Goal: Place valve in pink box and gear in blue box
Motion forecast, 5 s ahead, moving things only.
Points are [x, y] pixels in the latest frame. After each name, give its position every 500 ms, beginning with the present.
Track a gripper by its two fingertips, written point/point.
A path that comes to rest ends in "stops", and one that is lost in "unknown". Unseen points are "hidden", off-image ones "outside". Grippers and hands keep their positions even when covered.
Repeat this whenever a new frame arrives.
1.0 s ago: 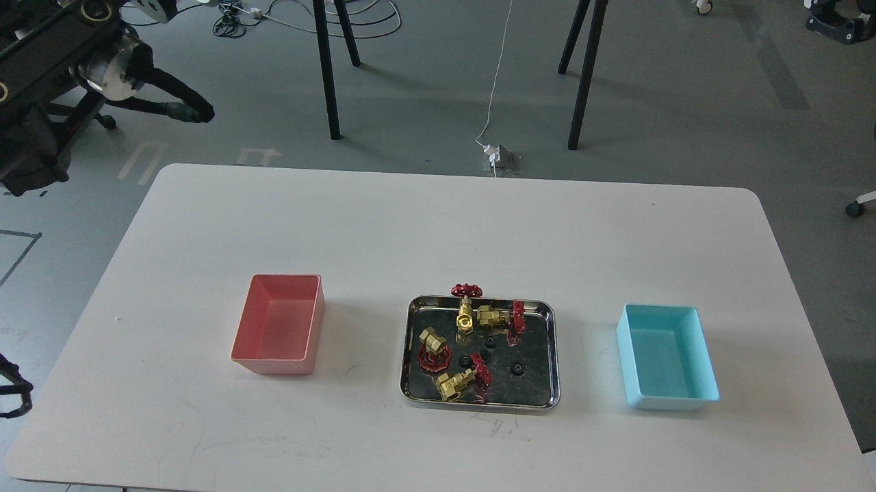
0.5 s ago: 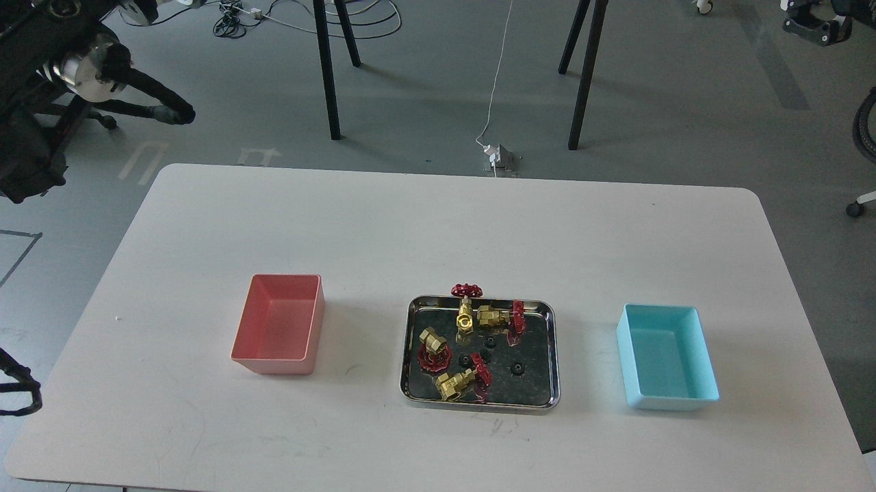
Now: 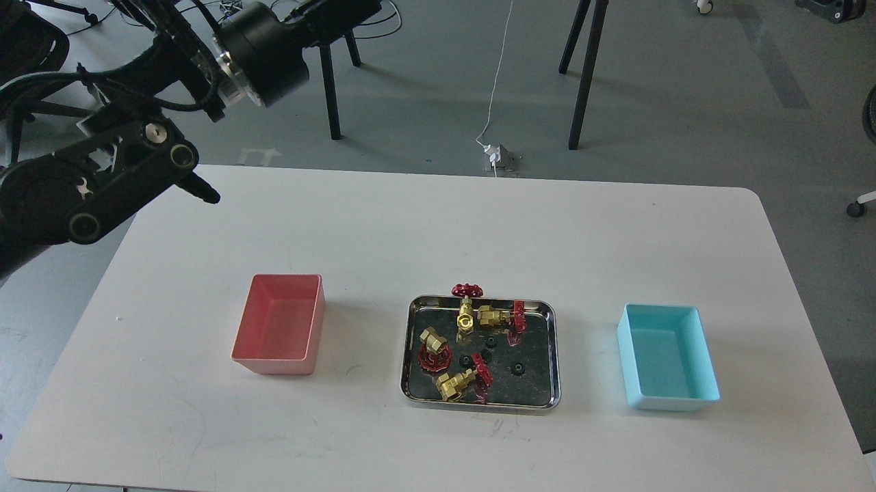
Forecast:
brass valve with red handwheel: [434, 350] [434, 350] [434, 350] [435, 350] [431, 337] [366, 251] [280, 311] [292, 335] stops
robot's left gripper: outside [416, 274]/[381, 229] [449, 343]/[412, 308] [453, 350]/[424, 325] [450, 340]/[447, 337] [357, 234]/[352, 232] [287, 304]/[267, 293] [275, 281]/[228, 264] [234, 4]/[217, 45] outside outside
robot's right gripper: outside outside outside outside outside outside outside outside [591, 38]/[627, 73] [571, 352]/[608, 316] [539, 394]/[561, 353]

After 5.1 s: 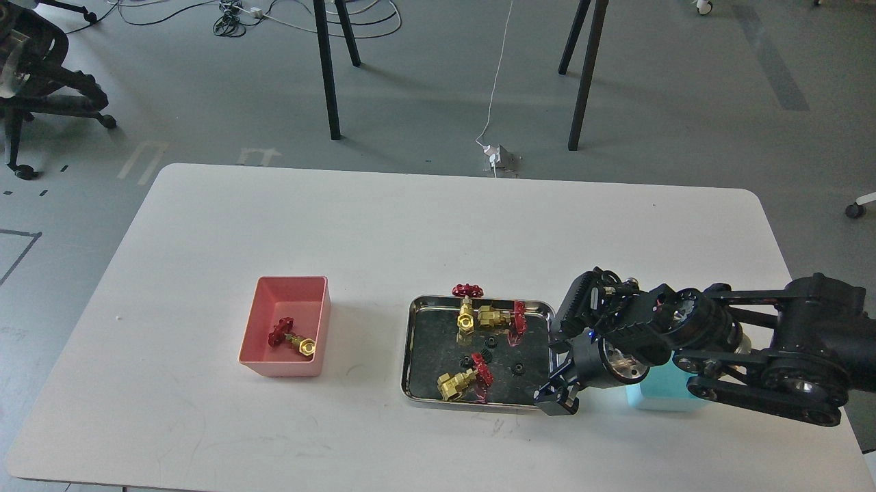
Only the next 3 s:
small black gear: [517, 368] hidden hidden hidden hidden hidden [665, 372]
robot's right gripper: [533, 393]/[555, 352] [507, 392]/[527, 355] [503, 386]/[516, 361] [510, 375]/[515, 365] [502, 343]/[506, 336] [677, 342]/[685, 336] [652, 361]/[692, 336]

